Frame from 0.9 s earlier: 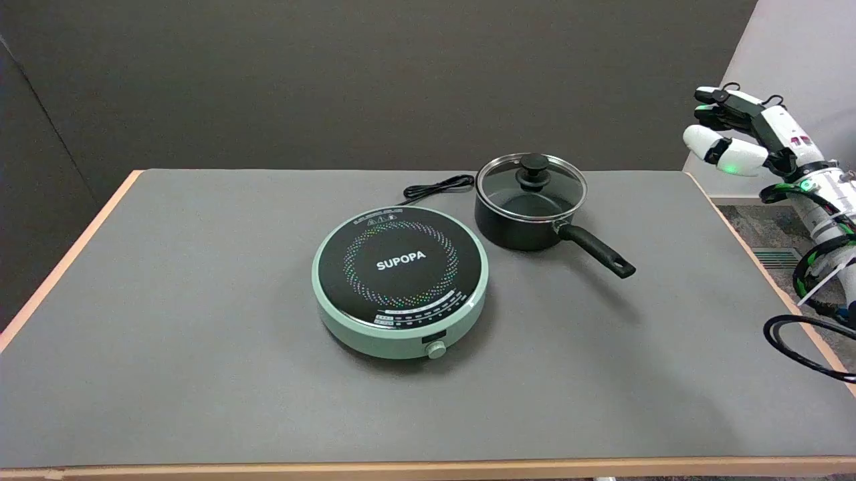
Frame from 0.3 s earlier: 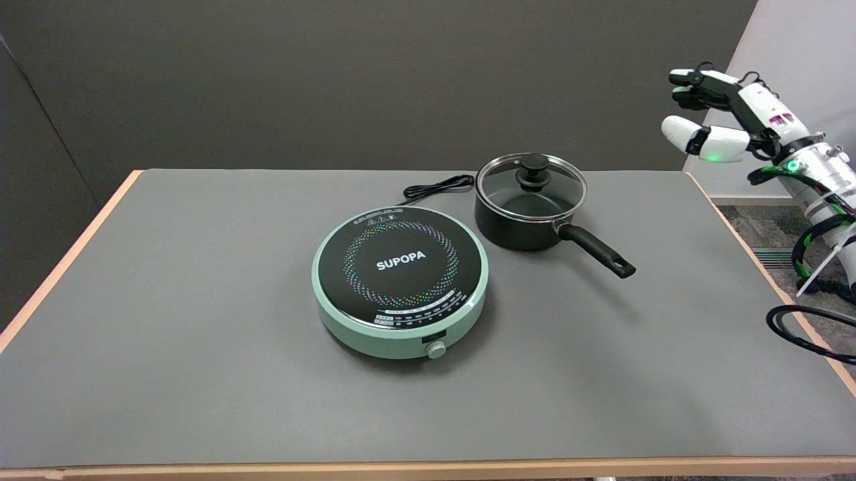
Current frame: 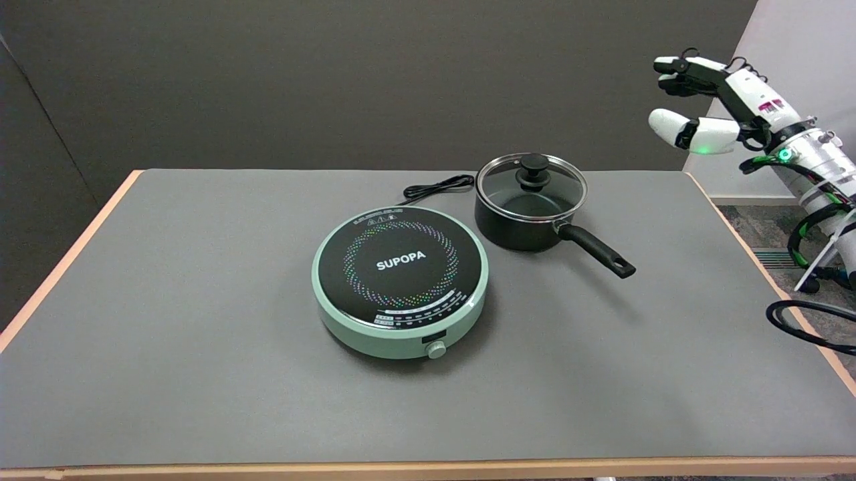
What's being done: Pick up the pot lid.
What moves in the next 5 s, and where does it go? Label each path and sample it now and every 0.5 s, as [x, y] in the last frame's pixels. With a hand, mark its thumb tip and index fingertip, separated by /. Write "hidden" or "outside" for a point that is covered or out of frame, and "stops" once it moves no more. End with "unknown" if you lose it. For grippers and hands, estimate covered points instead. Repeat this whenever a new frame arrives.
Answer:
white five-fingered robot hand: [651, 118]/[655, 63] [632, 119]/[633, 62] [606, 119]/[607, 62] [561, 124]/[556, 70] [531, 135]/[522, 84] [518, 157]/[504, 108] [520, 177]/[500, 130] [524, 179]/[503, 134] [528, 178]/[511, 141] [531, 179]/[519, 151] [531, 183]/[519, 155]

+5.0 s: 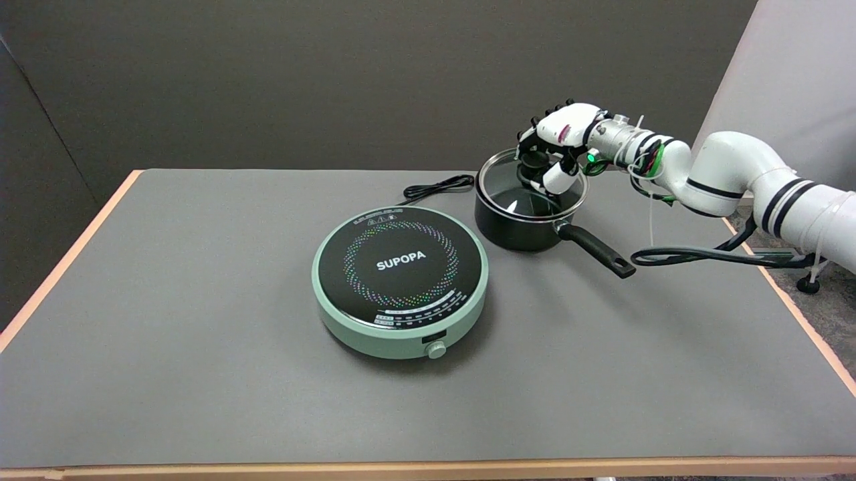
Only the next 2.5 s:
glass pot lid with black knob: [532, 183] [534, 182] [534, 179] [539, 173] [551, 163] [562, 158]
white five-fingered robot hand: [531, 183]/[519, 155] [526, 180]/[523, 156] [525, 180]/[526, 156] [532, 178]/[530, 152] [549, 170]/[539, 141] [559, 166]/[550, 135]

